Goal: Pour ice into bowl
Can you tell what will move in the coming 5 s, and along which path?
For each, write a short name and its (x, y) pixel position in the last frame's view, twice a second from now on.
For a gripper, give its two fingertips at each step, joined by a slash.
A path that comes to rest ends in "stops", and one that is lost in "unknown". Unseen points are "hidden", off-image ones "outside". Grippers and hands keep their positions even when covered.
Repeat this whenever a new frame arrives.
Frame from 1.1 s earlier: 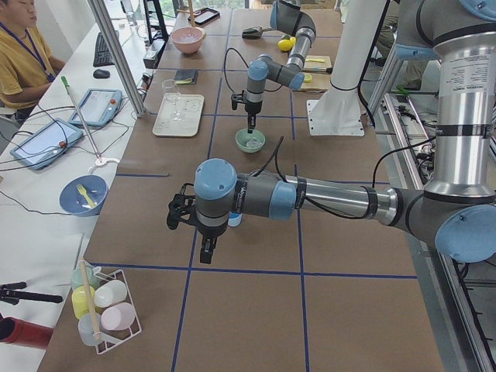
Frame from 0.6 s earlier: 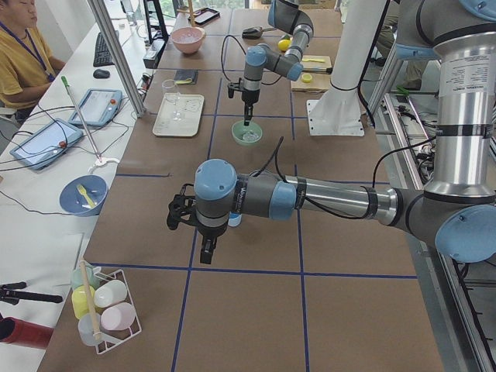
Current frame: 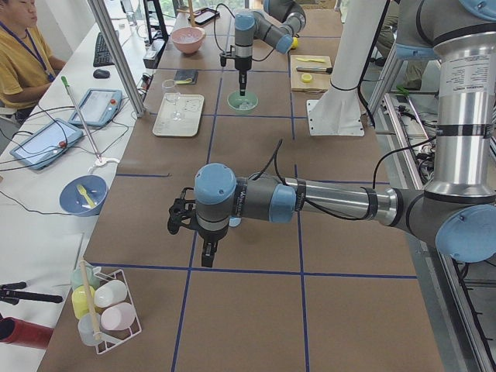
green bowl: (243, 102) (242, 79) (242, 62) (246, 58) (250, 53) (253, 50) stops
robot's left gripper: (209, 261)/(215, 233) (211, 263)/(217, 234) (211, 263)/(217, 235) (211, 263)/(217, 235) (211, 264)/(217, 235) (212, 264)/(217, 235) (212, 264)/(217, 235) (212, 264)/(217, 235) (214, 266)/(219, 237) (219, 270)/(223, 241) (224, 274)/(228, 245)
robot's right gripper: (240, 89)/(240, 88) (238, 63)/(238, 62) (243, 43)/(242, 42) (251, 41)/(251, 40) (251, 44)/(251, 44) (251, 45)/(250, 44) (246, 36)/(244, 31) (246, 14)/(244, 7) (252, 5)/outside stops

